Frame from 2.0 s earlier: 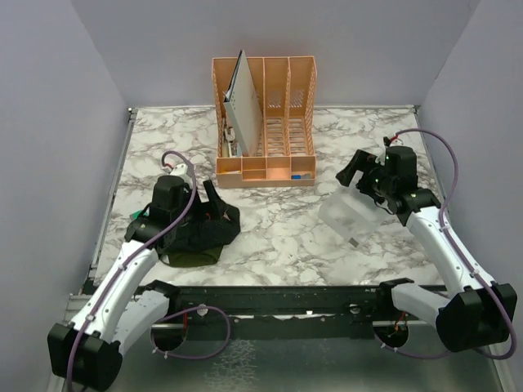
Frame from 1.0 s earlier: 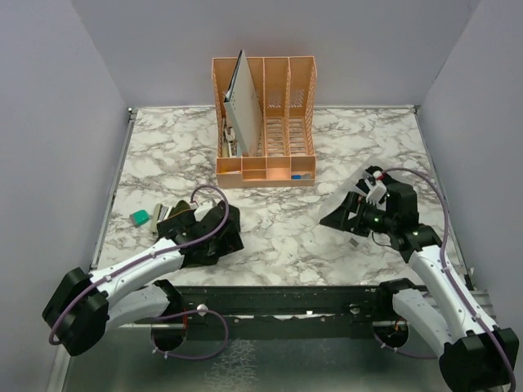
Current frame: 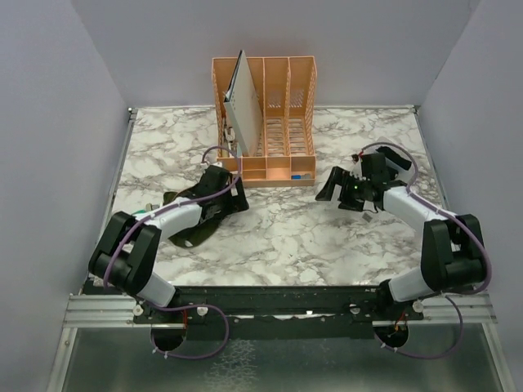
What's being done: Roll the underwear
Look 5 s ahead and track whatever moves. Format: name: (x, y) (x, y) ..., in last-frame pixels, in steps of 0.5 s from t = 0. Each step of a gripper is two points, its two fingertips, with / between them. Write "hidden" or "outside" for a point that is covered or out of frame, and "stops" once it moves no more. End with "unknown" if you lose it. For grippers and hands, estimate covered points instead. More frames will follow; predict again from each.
black pinstriped underwear: (208, 204) (204, 208) (205, 207) (204, 203) (204, 203) (204, 203) (204, 203) (204, 203) (204, 203) (196, 174) (264, 206)
clear plastic divided tray: (376, 177) (376, 177) (377, 177) (382, 170) (378, 166) (368, 155) (363, 148) stops
rolled black garment: (383, 168) (382, 167) (382, 167) (387, 160) (384, 157) (377, 150) (373, 145) stops
rolled black garment: (395, 158) (393, 157) (395, 158) (398, 149) (396, 148) (393, 143) hidden (391, 142) stops
robot's left gripper: (224, 212)/(248, 206) (227, 223)/(250, 218) (221, 225)/(244, 220) (214, 226)/(237, 220) (209, 228)/(233, 220) (209, 227)/(232, 219) (206, 227)/(230, 218) (188, 218)/(214, 206) (186, 215)/(189, 214) (190, 153)/(190, 153) (265, 188)/(265, 188)
robot's right gripper: (317, 198)/(338, 206) (357, 196)/(382, 211) (345, 205)/(369, 219) (338, 176)/(363, 187) (371, 193)/(394, 211) (339, 176)/(357, 189) (327, 157)/(344, 166) (303, 191)/(319, 191) (298, 205)/(314, 206) (301, 209)/(317, 211) (326, 190)/(348, 197)

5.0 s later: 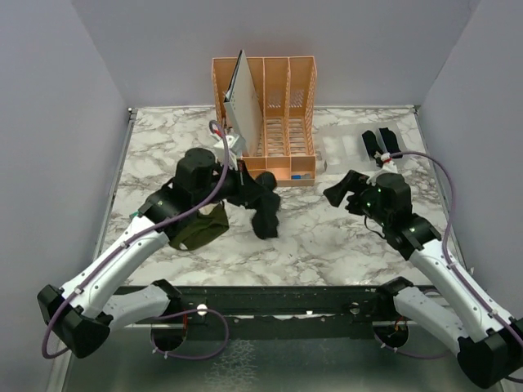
black pinstriped underwear: (264, 206) (309, 263) (255, 213) (278, 226) (299, 242) stops
robot's left gripper: (264, 187)/(264, 187) (287, 233)/(287, 233) (253, 192)/(253, 192) (305, 214)/(305, 214) (291, 219)/(317, 231) (255, 204)/(281, 209) (258, 203)/(281, 209) (270, 206)/(278, 208) (268, 208)/(281, 211) (267, 207)/(284, 216) (279, 217)/(292, 227)
robot's right gripper: (326, 191)/(347, 197) (338, 185)/(362, 193) (327, 195)/(351, 201) (336, 194)/(363, 204) (343, 199)/(367, 211) (326, 232)/(344, 242) (309, 245)/(331, 252) (320, 246)/(323, 247) (310, 245)/(327, 248) (307, 249)/(324, 251) (323, 250)/(325, 250)

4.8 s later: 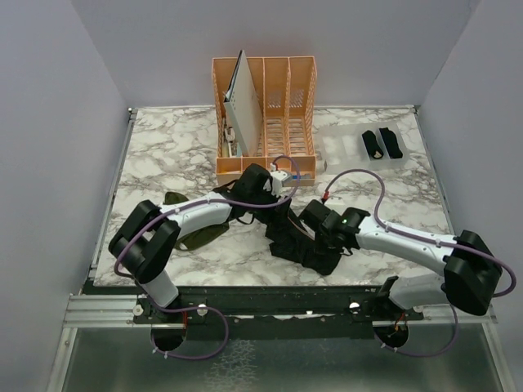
black pinstriped underwear: (297, 242) (297, 241) (294, 231) (289, 221) (285, 220) (292, 231) (297, 234) (296, 227) (296, 227) (296, 228) (289, 237)
robot's left gripper: (273, 215)/(288, 225) (288, 226)/(288, 226) (275, 186)/(275, 186) (262, 191)/(262, 191) (251, 199)/(251, 199) (259, 212)/(259, 212) (261, 201)/(261, 201) (234, 193)/(255, 193) (251, 222)/(270, 225) (254, 244)/(271, 246) (245, 259)/(263, 258)
robot's right gripper: (319, 250)/(323, 250) (329, 254)/(329, 254) (337, 235)/(337, 235) (344, 218)/(344, 218) (351, 209)/(351, 209) (338, 207)/(339, 207) (342, 193)/(343, 193) (337, 179)/(350, 180) (326, 221)/(337, 224) (325, 234)/(337, 238) (329, 245)/(341, 252)

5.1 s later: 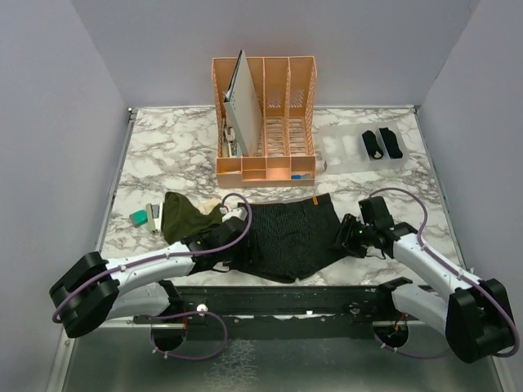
robot's left gripper: (243, 259)/(262, 258) (235, 245)/(262, 244) (237, 229)/(264, 229) (207, 218)/(232, 209) (190, 218)/(211, 203) (197, 213)/(217, 199) (222, 199)/(244, 193) (243, 205)/(264, 203) (213, 246)/(232, 238) (216, 259)/(226, 253) (221, 263)/(225, 261)
robot's right gripper: (329, 246)/(341, 252) (338, 215)/(360, 228) (333, 229)/(357, 242) (337, 224)/(361, 237) (338, 230)/(363, 242) (335, 238)/(353, 248) (335, 242)/(350, 249) (335, 245)/(348, 252) (294, 219)/(307, 222) (258, 210)/(272, 210) (243, 211)/(258, 210)

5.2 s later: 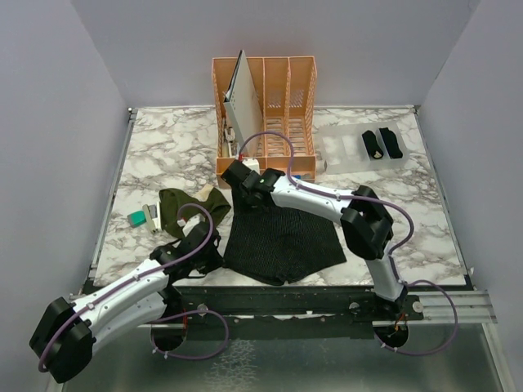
black pinstriped underwear: (283, 240) (283, 240) (283, 240) (281, 240) (282, 239) (286, 236) (295, 234) (300, 236) (302, 235) stops
robot's left gripper: (223, 263)/(224, 262) (224, 261)/(224, 261) (223, 262)/(223, 262) (223, 262)/(223, 262) (227, 248)/(227, 248) (238, 243)/(238, 243) (274, 246)/(274, 246) (307, 249)/(307, 249) (319, 252)/(319, 252) (327, 250)/(327, 250) (329, 254)/(332, 255)
robot's right gripper: (239, 213)/(253, 211) (230, 208)/(244, 207) (231, 208)/(241, 206) (236, 204)/(236, 204) (237, 198)/(238, 198) (256, 189)/(256, 189) (277, 186)/(277, 186) (301, 192)/(301, 192) (318, 197)/(318, 197) (320, 199)/(321, 199) (322, 196)/(323, 197)

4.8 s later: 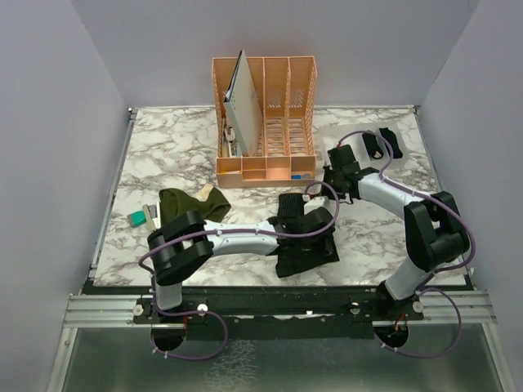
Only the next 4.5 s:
robot's left gripper: (331, 250)/(331, 250) (326, 254)/(344, 255) (296, 243)/(316, 243) (278, 230)/(298, 229) (303, 210)/(321, 211) (296, 208)/(314, 211) (292, 209)/(310, 212) (304, 253)/(316, 257) (292, 253)/(310, 258) (276, 247)/(293, 249)
robot's right gripper: (321, 196)/(322, 196) (321, 193)/(329, 195) (330, 198)/(337, 200) (321, 237)/(325, 239) (335, 251)/(338, 252) (332, 230)/(336, 233) (319, 195)/(322, 196) (315, 192)/(317, 193) (318, 192)/(322, 193) (299, 197)/(302, 198)

